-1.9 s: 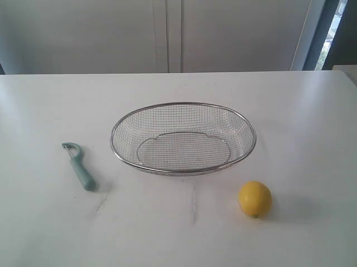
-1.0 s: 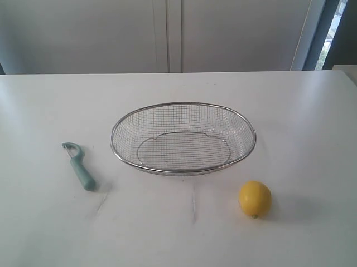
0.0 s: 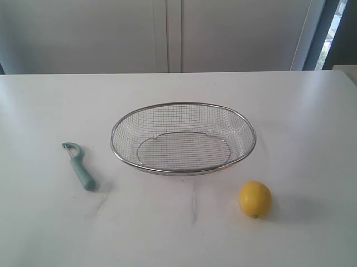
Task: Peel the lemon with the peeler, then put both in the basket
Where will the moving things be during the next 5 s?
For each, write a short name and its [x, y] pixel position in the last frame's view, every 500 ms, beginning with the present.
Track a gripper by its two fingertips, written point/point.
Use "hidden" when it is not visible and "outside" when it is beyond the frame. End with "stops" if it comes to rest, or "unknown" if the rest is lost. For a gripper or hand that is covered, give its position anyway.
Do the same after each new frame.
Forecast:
robot's right gripper: outside outside outside outside outside outside [321, 122]/[321, 122] [249, 131]/[249, 131] [194, 133]/[194, 132] [140, 141]/[140, 141] [115, 166]/[115, 166]

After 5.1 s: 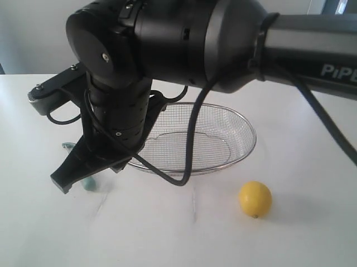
teal peeler: [80, 166] [80, 166] [80, 166] [80, 166] [80, 166] [80, 166] [80, 166] [79, 166] [76, 160] [65, 131] [51, 93]
robot's right gripper: [115, 166]/[115, 166] [103, 170]/[103, 170] [68, 151]/[68, 151] [73, 156]/[73, 156] [56, 163]/[77, 147] [56, 170]/[81, 151] [67, 181]/[88, 163] [73, 182]/[89, 167] [80, 184]/[90, 174] [67, 146]/[80, 136] [57, 110]/[71, 100]

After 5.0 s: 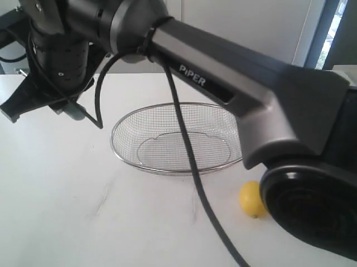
teal peeler: [51, 93] [59, 71] [160, 75] [245, 102] [277, 115] [277, 118] stops
robot's right gripper: [57, 110]/[71, 100] [68, 90]/[82, 79] [163, 94]/[177, 84] [257, 108]/[273, 99] [279, 144]/[296, 135] [277, 141]/[294, 132] stops

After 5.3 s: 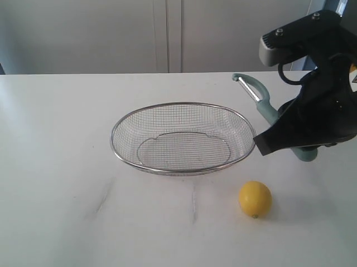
teal peeler: [275, 117] [275, 116] [275, 116] [274, 116] [275, 116] [277, 115] [278, 113] [331, 96] [333, 97] stops
robot's left gripper: outside outside [31, 166]/[34, 167] [182, 189]/[184, 191] [263, 205]/[266, 207] [270, 207]/[272, 209] [271, 204]/[274, 206] [258, 190]/[294, 214] [255, 186]/[302, 216] [257, 182]/[305, 211] [249, 176]/[295, 203]
robot's right gripper: [275, 138]/[292, 130] [275, 138]/[292, 129] [275, 137]/[291, 129] [275, 137]/[291, 129] [276, 137]/[292, 129] [277, 136]/[294, 128] [277, 134]/[294, 126] [322, 116]/[344, 113] [326, 118]/[348, 115] stops

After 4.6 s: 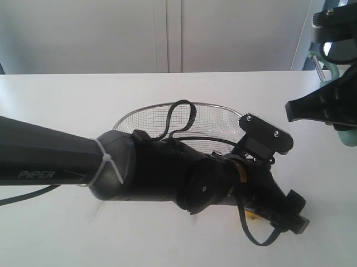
teal peeler: [334, 98] [334, 98] [334, 98] [331, 96] [330, 95] [331, 96] [334, 98] [314, 110] [244, 97] [225, 109] [218, 117]
yellow lemon: [255, 199] [255, 199] [255, 199] [255, 199] [256, 199] [258, 194] [231, 190] [150, 187] [105, 148] [102, 121] [104, 104]
robot's left gripper: [257, 181]/[306, 210] [249, 175]/[295, 202] [244, 187]/[288, 215] [243, 191]/[286, 219] [242, 194]/[283, 221] [247, 194]/[281, 216] [220, 180]/[247, 218] [143, 177]/[164, 215] [97, 129]/[115, 174] [82, 102]/[112, 127] [91, 112]/[123, 130]
robot's right gripper: [326, 119]/[349, 115] [326, 119]/[349, 115] [326, 119]/[348, 115] [325, 118]/[347, 115] [321, 115]/[343, 112] [324, 118]/[346, 115] [325, 119]/[348, 116] [306, 130]/[327, 127] [239, 117]/[255, 114] [216, 134]/[231, 129] [214, 137]/[229, 134]

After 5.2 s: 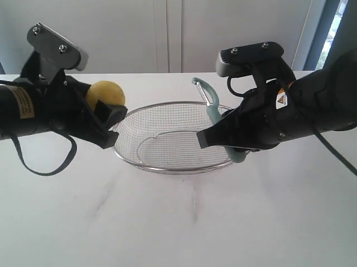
teal peeler: [219, 120] [201, 149] [174, 145] [163, 151] [160, 152] [161, 147] [162, 140] [171, 113] [197, 89] [213, 116] [168, 140]
yellow lemon: [105, 99] [136, 102] [128, 102] stops
robot's left gripper: [94, 98]/[126, 115] [135, 74]/[158, 109] [123, 88]/[143, 123] stops
robot's right gripper: [215, 140]/[230, 136] [201, 156]/[216, 154] [166, 162]/[179, 163] [156, 167]/[170, 169] [151, 170]/[165, 172] [152, 163]/[165, 165] [152, 161]/[166, 164] [158, 134]/[172, 136] [197, 114]/[213, 113] [211, 145]/[225, 145] [155, 165]/[167, 167]

